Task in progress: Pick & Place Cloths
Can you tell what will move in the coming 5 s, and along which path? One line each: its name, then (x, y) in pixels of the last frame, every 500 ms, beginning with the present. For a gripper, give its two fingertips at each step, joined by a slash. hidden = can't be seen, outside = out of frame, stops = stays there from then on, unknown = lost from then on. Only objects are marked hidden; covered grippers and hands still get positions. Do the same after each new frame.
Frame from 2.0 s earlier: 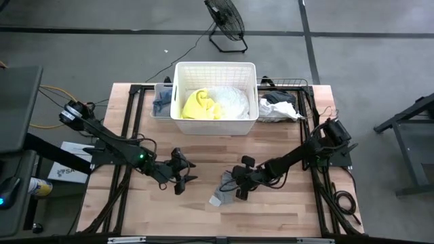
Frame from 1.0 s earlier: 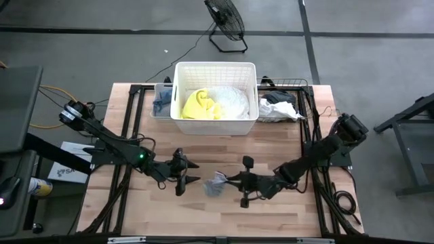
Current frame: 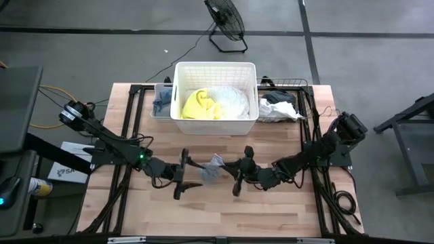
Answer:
gray cloth: (212, 168) (208, 168) (208, 167) (210, 167) (208, 167) (208, 166) (208, 167) (204, 160) (188, 147) (174, 132) (161, 117)
robot's left gripper: (206, 170)/(203, 185) (206, 169)/(203, 183) (206, 164)/(204, 178) (209, 161)/(207, 175) (211, 164)/(209, 179) (212, 165)/(211, 173) (211, 168)/(211, 169) (209, 162)/(209, 163) (193, 144)/(193, 145) (169, 124)/(169, 124) (155, 106)/(155, 106)
robot's right gripper: (221, 165)/(221, 165) (218, 166)/(218, 166) (214, 168)/(214, 168) (211, 169)/(211, 169) (210, 168)/(210, 168) (210, 168)/(210, 168) (210, 171)/(210, 170) (212, 174)/(212, 166) (213, 170)/(214, 162) stops

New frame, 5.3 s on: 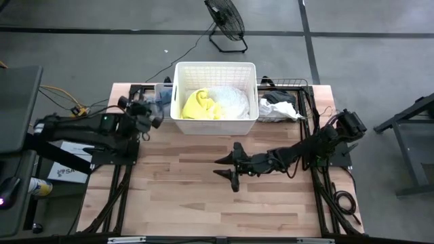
gray cloth: (154, 108) (157, 106) (160, 104) stops
robot's left gripper: (150, 99)/(151, 99) (153, 93)/(153, 94) (161, 91)/(161, 91) (172, 93)/(172, 93) (167, 96)/(167, 96) (167, 102)/(168, 102) (167, 100)/(170, 102) (160, 97)/(169, 103) (166, 105)/(172, 111) (175, 120)/(176, 130) (172, 116)/(174, 127)
robot's right gripper: (214, 171)/(215, 163) (213, 168)/(215, 160) (214, 168)/(215, 160) (213, 167)/(215, 159) (213, 167)/(215, 159) (214, 167)/(215, 160) (214, 168)/(216, 160) (214, 168)/(216, 161) (215, 169)/(217, 161) (224, 172)/(224, 164) (240, 166)/(239, 159)

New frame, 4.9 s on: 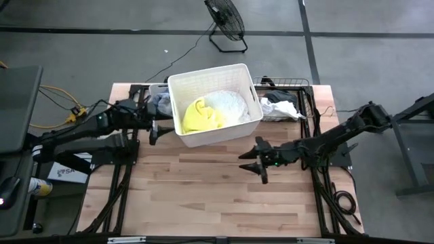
robot's left gripper: (173, 118)/(175, 129) (172, 122)/(170, 134) (176, 135)/(172, 148) (172, 136)/(169, 149) (173, 139)/(170, 152) (173, 140)/(170, 153) (176, 144)/(172, 156) (174, 144)/(171, 157) (174, 140)/(172, 152) stops
robot's right gripper: (238, 166)/(237, 158) (251, 162)/(249, 155) (264, 156)/(262, 149) (269, 153)/(267, 147) (274, 156)/(271, 149) (276, 157)/(273, 150) (275, 153)/(272, 146) (275, 152)/(272, 145) stops

